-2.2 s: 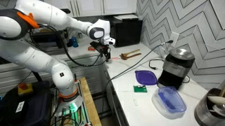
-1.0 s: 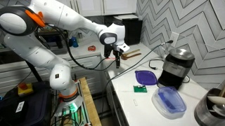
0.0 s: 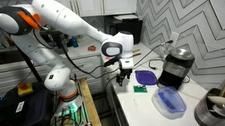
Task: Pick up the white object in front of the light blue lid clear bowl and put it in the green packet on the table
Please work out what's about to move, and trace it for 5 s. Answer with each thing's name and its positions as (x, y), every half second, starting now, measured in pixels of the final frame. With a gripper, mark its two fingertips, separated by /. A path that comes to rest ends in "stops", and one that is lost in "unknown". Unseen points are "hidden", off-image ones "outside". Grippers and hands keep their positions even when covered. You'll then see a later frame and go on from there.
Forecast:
small white stick: (135, 102) (135, 102) (135, 102) (135, 102) (135, 102) (135, 102) (135, 102) (137, 100) (139, 93) (139, 89) (140, 88)
gripper: (121, 86)/(128, 79) (121, 87)/(128, 81) (123, 95)/(132, 89) (126, 101)/(136, 96) (130, 104)/(137, 100) (131, 103)/(136, 101) (134, 103)/(136, 102) (136, 101)/(137, 101) (138, 93)/(138, 93) (139, 88)/(140, 88) (140, 90)/(140, 90)

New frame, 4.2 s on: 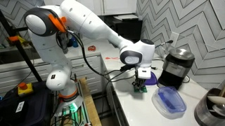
small white stick: (139, 89) (140, 89) (140, 88) (140, 87) (140, 86) (139, 84) (138, 82) (136, 81) (136, 80) stops
green packet: (140, 89) (140, 89) (140, 89) (140, 88) (139, 87) (138, 86) (137, 84) (135, 82) stops
gripper: (138, 90)/(139, 90) (140, 89)/(140, 89) (140, 91)/(141, 90) (142, 89)/(142, 88) (141, 86)/(141, 86) (140, 84)/(140, 84) (139, 82)/(140, 82) (137, 81)/(137, 81) (135, 81)/(137, 79) (135, 83)/(138, 76) (135, 82)/(139, 74)

